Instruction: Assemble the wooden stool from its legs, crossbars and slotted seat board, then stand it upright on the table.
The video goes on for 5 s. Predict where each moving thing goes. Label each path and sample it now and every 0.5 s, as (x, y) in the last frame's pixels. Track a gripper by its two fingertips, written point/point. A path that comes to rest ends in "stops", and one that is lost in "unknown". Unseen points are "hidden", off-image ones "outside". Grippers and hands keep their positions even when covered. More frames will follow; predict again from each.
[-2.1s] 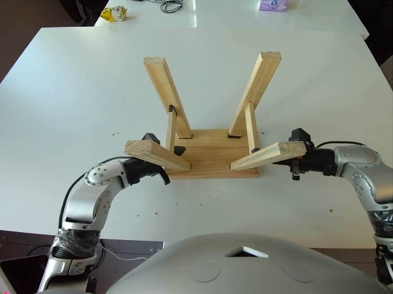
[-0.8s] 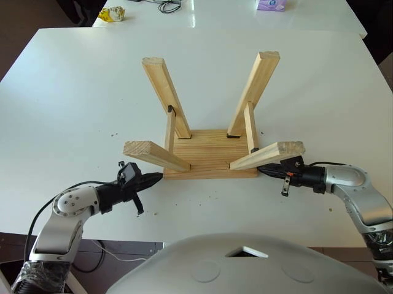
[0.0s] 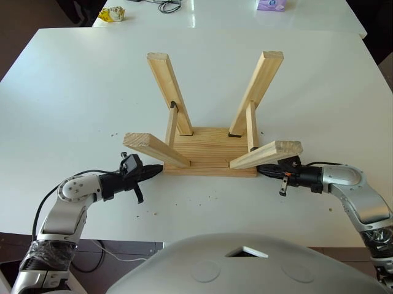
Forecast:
wooden stool: (211, 126) (211, 126) (212, 125) (211, 126) (209, 127) (213, 127) (218, 126) (220, 128) (221, 129) (223, 132) (222, 135)
left gripper: (163, 166)/(163, 168) (163, 164)/(163, 165) (165, 166)/(165, 168) (159, 169)/(159, 172) (154, 173)/(154, 176) (154, 167)/(155, 170) (158, 157)/(158, 160) (157, 154)/(159, 159) (154, 146)/(158, 156) (151, 144)/(158, 159) (151, 151)/(158, 168)
right gripper: (256, 167)/(256, 169) (256, 168)/(256, 170) (257, 164)/(257, 167) (262, 168)/(262, 171) (267, 172)/(267, 175) (273, 166)/(273, 169) (280, 156)/(280, 159) (281, 157)/(280, 164) (281, 155)/(279, 170) (281, 148)/(281, 176) (282, 146)/(281, 180)

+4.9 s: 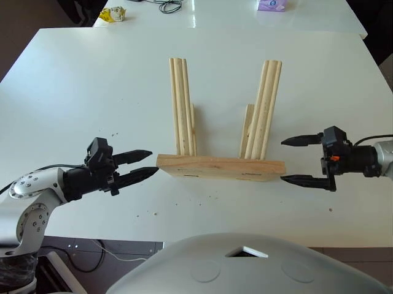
wooden stool: (222, 135) (221, 135) (221, 135) (221, 136) (221, 137) (223, 138) (225, 139) (228, 136) (222, 111) (209, 82) (215, 79)
left gripper: (153, 153)/(159, 168) (151, 148)/(158, 173) (171, 159)/(176, 184) (174, 161)/(179, 184) (176, 164)/(181, 184) (176, 169)/(181, 187) (177, 175)/(181, 191) (175, 173)/(178, 187) (160, 143)/(161, 145) (147, 104)/(145, 90) (155, 89)/(152, 73)
right gripper: (281, 143)/(280, 178) (280, 155)/(280, 190) (264, 160)/(260, 192) (259, 164)/(254, 188) (257, 170)/(253, 185) (264, 171)/(260, 186) (271, 172)/(268, 186) (282, 169)/(279, 183) (282, 146)/(280, 149) (269, 110)/(269, 97) (272, 91)/(275, 75)

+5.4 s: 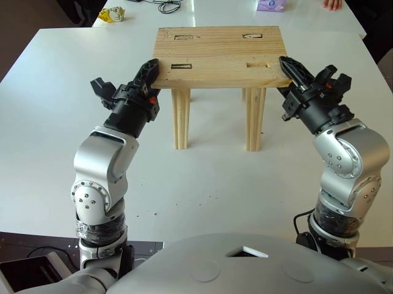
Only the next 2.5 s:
wooden stool: (219, 77) (185, 64) (165, 57) stops
left gripper: (162, 77)/(157, 59) (142, 74)/(132, 50) (110, 81)/(101, 54) (80, 95)/(77, 69) outside outside
right gripper: (274, 77)/(280, 57) (282, 86)/(291, 59) (297, 75)/(303, 44) (311, 50)/(310, 20) outside outside

